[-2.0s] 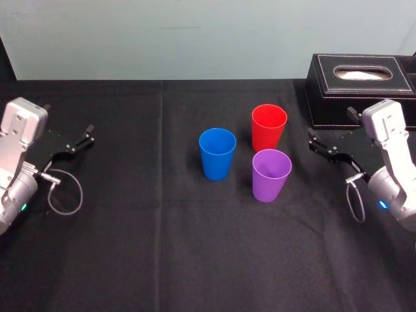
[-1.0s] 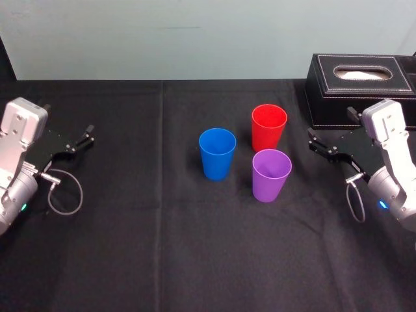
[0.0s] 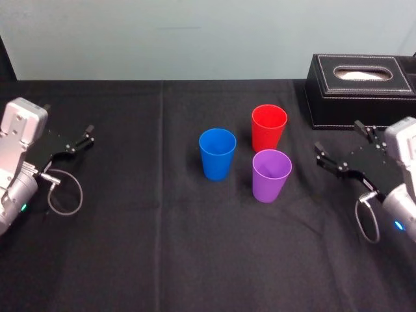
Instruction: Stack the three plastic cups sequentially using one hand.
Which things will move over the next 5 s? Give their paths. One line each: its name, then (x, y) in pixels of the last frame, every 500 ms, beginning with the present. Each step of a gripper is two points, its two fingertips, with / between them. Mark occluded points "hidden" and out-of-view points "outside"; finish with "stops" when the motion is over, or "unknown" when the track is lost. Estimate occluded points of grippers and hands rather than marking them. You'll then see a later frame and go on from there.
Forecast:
purple plastic cup: (271, 175) (271, 175) (271, 175) (271, 175) (271, 175) (271, 175) (271, 175) (271, 175) (271, 174) (273, 161) (279, 130)
robot's right gripper: (317, 141)/(354, 122) (309, 172)/(343, 152) (288, 193)/(320, 168) (269, 190)/(301, 166) (261, 180)/(292, 159) (254, 176)/(286, 156) (250, 170)/(282, 151) (249, 170)/(281, 151) (252, 167)/(277, 153) (255, 155)/(279, 141) (260, 119)/(285, 103)

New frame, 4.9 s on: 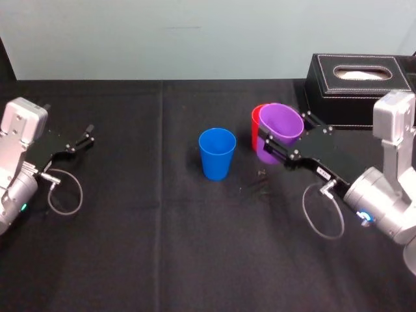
purple plastic cup: (279, 133) (278, 118) (277, 103) (275, 90) (270, 88) (270, 92) (272, 97) (271, 104) (270, 112) (270, 115) (269, 118)
robot's right gripper: (260, 124)/(285, 108) (260, 103)/(285, 88) (264, 87)/(288, 74) (258, 77)/(281, 65) (253, 76)/(276, 65) (254, 81)/(277, 69) (256, 85)/(278, 74) (256, 92)/(278, 82) (255, 101)/(277, 90) (255, 104)/(277, 93) (254, 107)/(276, 97)

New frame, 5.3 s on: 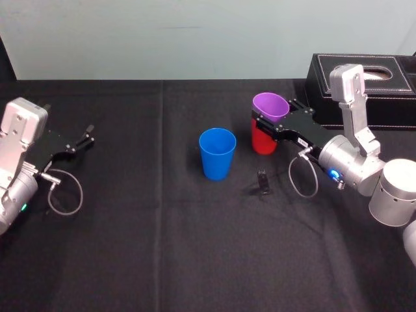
robot's right gripper: (254, 108)/(276, 97) (251, 110)/(281, 96) (251, 104)/(282, 89) (255, 106)/(286, 90) (253, 139)/(282, 116) (238, 166)/(266, 140) (227, 168)/(255, 143) (216, 165)/(244, 140) (208, 159)/(236, 136) (201, 152)/(230, 131) (195, 151)/(223, 130)

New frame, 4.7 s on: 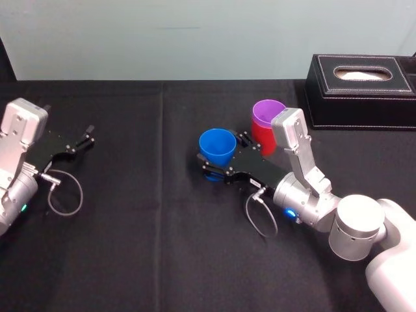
blue plastic cup: (217, 153) (217, 153) (217, 153) (218, 152) (223, 141) (237, 111) (260, 91) (276, 82) (278, 89) (275, 94) (274, 99)
robot's right gripper: (198, 153)/(226, 131) (195, 150)/(223, 128) (195, 149)/(224, 128) (198, 146)/(220, 130) (203, 135)/(225, 120) (218, 96)/(240, 81) (243, 66)/(267, 53) (258, 69)/(282, 57) (259, 78)/(283, 66) (257, 83)/(280, 70) (256, 89)/(279, 76)

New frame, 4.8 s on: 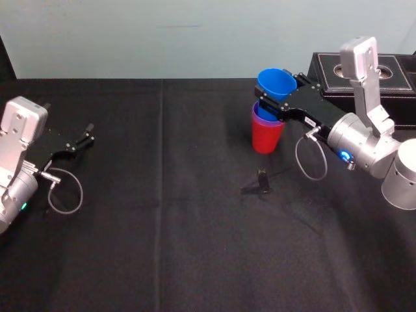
blue plastic cup: (274, 96) (273, 103) (272, 109) (271, 113) (270, 115) (270, 119) stops
robot's right gripper: (257, 86)/(280, 73) (255, 95)/(278, 82) (255, 100)/(278, 87) (254, 103)/(277, 90) (253, 105)/(275, 92) (250, 107)/(278, 91) (252, 103)/(283, 85) (262, 116)/(295, 99) (273, 140)/(308, 124) (272, 161)/(307, 146) (271, 161)/(306, 146)

